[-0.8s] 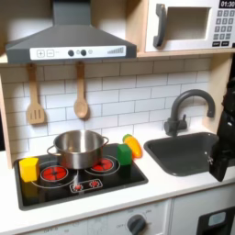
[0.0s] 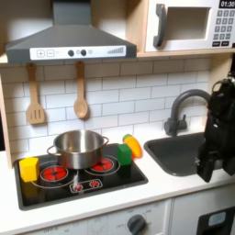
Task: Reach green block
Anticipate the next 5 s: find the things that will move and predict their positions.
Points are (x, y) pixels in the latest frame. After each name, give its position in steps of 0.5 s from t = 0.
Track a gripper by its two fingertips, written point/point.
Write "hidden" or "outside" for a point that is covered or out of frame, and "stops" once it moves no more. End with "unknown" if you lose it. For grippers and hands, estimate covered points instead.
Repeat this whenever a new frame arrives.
gripper: (204, 179)/(225, 172) (187, 170)/(207, 165) (171, 163)/(190, 158) (157, 156)/(176, 151) (142, 148)/(161, 144) (129, 144)/(147, 141) (122, 143)/(140, 140) (117, 145)/(135, 142) (113, 147)/(132, 145) (119, 146)/(137, 144) (120, 150)/(138, 147)

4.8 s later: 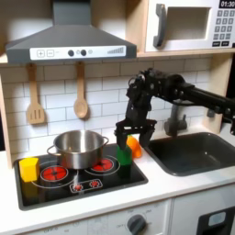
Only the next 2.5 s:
gripper: (121, 147)/(139, 144) (118, 150)/(136, 147) (116, 152)/(133, 149) (115, 152)/(132, 149) (115, 154)/(132, 152) (117, 157)/(134, 155)

